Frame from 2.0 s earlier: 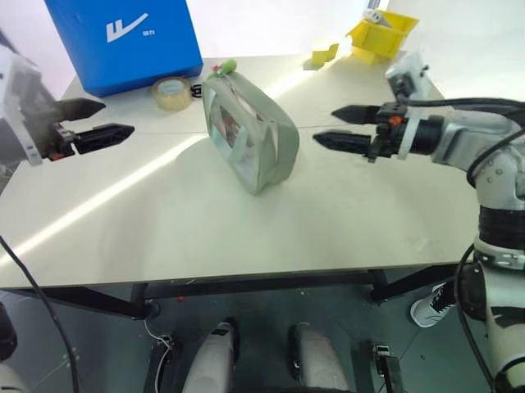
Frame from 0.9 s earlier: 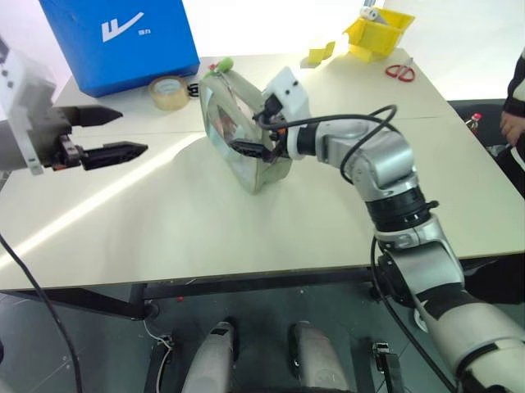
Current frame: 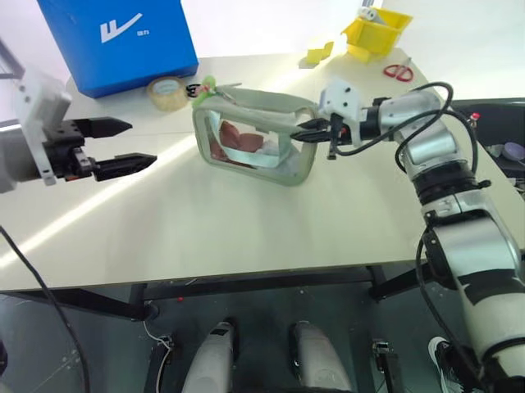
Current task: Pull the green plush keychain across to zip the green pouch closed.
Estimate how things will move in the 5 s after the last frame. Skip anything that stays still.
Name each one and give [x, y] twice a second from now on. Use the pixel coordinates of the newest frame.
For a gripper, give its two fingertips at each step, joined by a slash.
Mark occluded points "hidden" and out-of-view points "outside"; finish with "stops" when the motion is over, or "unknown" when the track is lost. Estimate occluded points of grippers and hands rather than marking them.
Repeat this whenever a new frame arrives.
green pouch: [256, 136] [254, 136] [251, 136] [245, 137] [240, 145] [230, 157] [224, 166] [227, 166] [228, 162] [230, 165] [232, 167]
green plush keychain: [204, 90] [202, 91] [199, 92] [194, 93] [181, 108] [162, 125] [151, 142] [155, 141] [160, 130] [160, 135] [161, 139]
left gripper: [133, 126]/[157, 157] [139, 128]/[163, 159] [144, 128]/[167, 160] [142, 132]/[166, 164] [133, 129]/[157, 160] [133, 129]/[158, 161] [134, 134]/[160, 165] [149, 146]/[170, 168] [159, 150]/[164, 154] [155, 145]/[167, 155] [152, 139]/[170, 156]
right gripper: [296, 125]/[290, 136] [286, 119]/[280, 138] [275, 112]/[268, 140] [277, 124]/[270, 135] [275, 132]/[267, 143] [268, 140]/[261, 151] [264, 148]/[258, 160] [266, 150]/[260, 163] [268, 150]/[261, 162] stops

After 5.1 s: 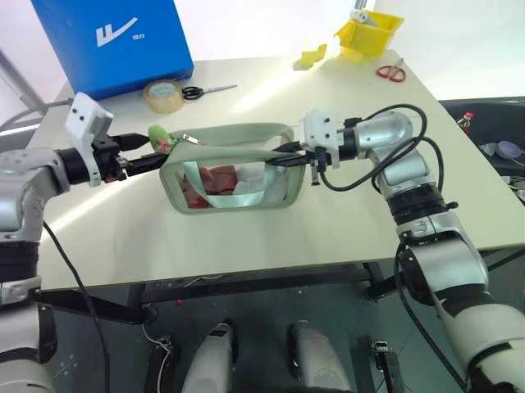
green plush keychain: [161, 140] [165, 123] [168, 102] [206, 128] [206, 127] [204, 129] [200, 131] [199, 130] [229, 115] [278, 90] [305, 124]
left gripper: [151, 138]/[171, 156] [154, 118]/[166, 130] [157, 93]/[160, 97] [176, 104]/[189, 129] [165, 130]/[183, 161] [171, 164]/[179, 176] [170, 172]/[174, 175] [171, 172]/[174, 175] [173, 172]/[176, 175] [174, 173]/[177, 177] [176, 174]/[179, 178]
right gripper: [272, 150]/[265, 162] [272, 149]/[265, 161] [272, 147]/[265, 160] [269, 148]/[263, 160] [268, 147]/[262, 159] [265, 148]/[259, 159] [269, 120]/[266, 152] [236, 95]/[223, 131] [238, 87]/[224, 109] [284, 82]/[278, 91] [307, 125]/[304, 130]

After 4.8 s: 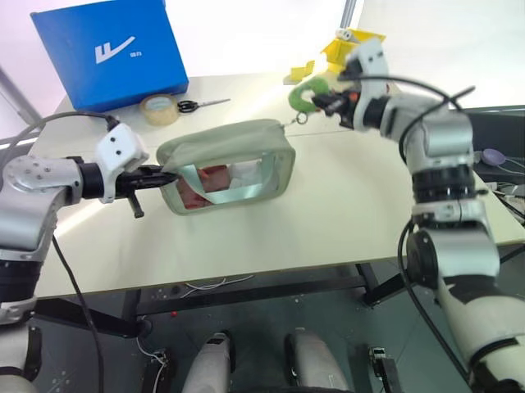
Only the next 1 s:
green pouch: [226, 166] [227, 176] [222, 178]
green plush keychain: [308, 95] [299, 167] [294, 178]
left gripper: [176, 173]/[179, 177] [177, 176]/[180, 180] [169, 160]/[184, 190]
right gripper: [314, 96]/[311, 100] [296, 169]/[292, 174] [336, 133]/[316, 152]

